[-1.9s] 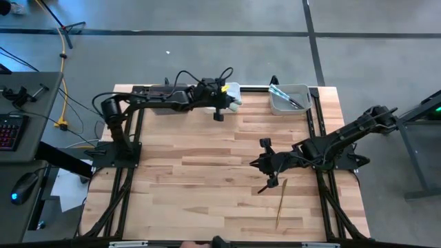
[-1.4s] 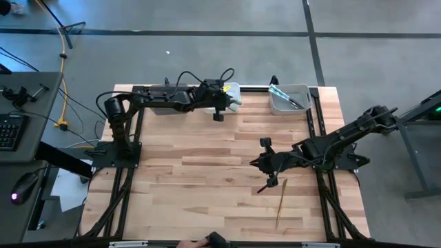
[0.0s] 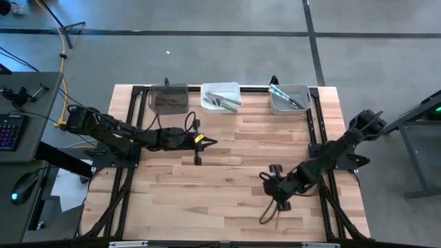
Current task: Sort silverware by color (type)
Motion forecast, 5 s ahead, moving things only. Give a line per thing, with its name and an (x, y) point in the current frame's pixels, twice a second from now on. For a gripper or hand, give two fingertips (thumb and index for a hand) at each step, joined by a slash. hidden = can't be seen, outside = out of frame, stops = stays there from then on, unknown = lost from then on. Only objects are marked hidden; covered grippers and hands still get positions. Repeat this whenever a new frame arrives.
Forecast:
gold knife: (281, 204) hidden (281, 204) hidden hidden hidden (235, 154) (233, 147) (231, 143) (230, 140) (230, 138)
robot's left gripper: (218, 141)/(218, 141) (214, 144)/(214, 144) (214, 144)/(214, 144) (214, 144)/(214, 144) (213, 143)/(213, 143) (213, 141)/(213, 141) (206, 138)/(206, 138) (213, 141)/(213, 145) (223, 137)/(223, 145) (231, 137)/(230, 144) (232, 135)/(232, 138)
robot's right gripper: (268, 194)/(267, 189) (284, 206)/(283, 199) (284, 210)/(281, 204) (279, 216)/(276, 211) (274, 209)/(273, 208) (255, 195)/(255, 195) (235, 171)/(235, 171) (231, 147)/(231, 147) (229, 143)/(229, 143) (229, 140)/(229, 140) (230, 139)/(230, 139)

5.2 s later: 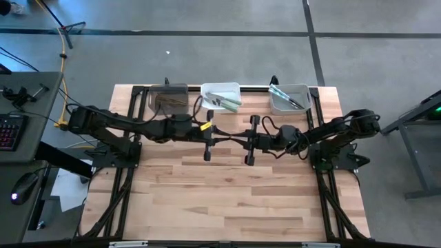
gold knife: (230, 137) (199, 127) (191, 118) (182, 109) (174, 100) stops
robot's left gripper: (232, 136)/(232, 137) (201, 126)/(201, 127) (182, 105)/(182, 105) (178, 99)/(178, 100) (175, 100)/(175, 101) (175, 101)/(174, 103) (175, 96)/(174, 100) (188, 123)/(188, 123) (195, 135)/(195, 135) (189, 135)/(189, 135) (182, 138)/(182, 138)
robot's right gripper: (230, 137)/(230, 137) (230, 128)/(231, 124) (229, 130)/(230, 126) (229, 130)/(230, 126) (229, 130)/(230, 126) (229, 130)/(230, 127) (229, 130)/(230, 127) (237, 128)/(237, 128) (263, 125)/(263, 125) (268, 127)/(268, 127) (273, 126)/(273, 126)

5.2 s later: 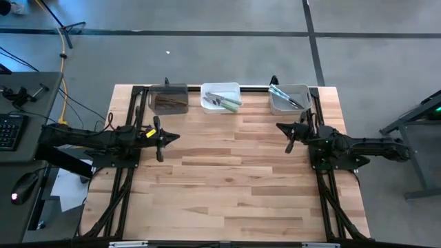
human hand: outside outside outside outside outside outside outside (2, 203)/(12, 193) (8, 189)/(21, 178) stops
robot's left gripper: (180, 137)/(180, 137) (178, 133)/(178, 133) (175, 141)/(175, 141) (171, 131)/(171, 131) stops
robot's right gripper: (276, 125)/(276, 125) (278, 123)/(278, 123) (279, 120)/(279, 120) (282, 115)/(282, 115) stops

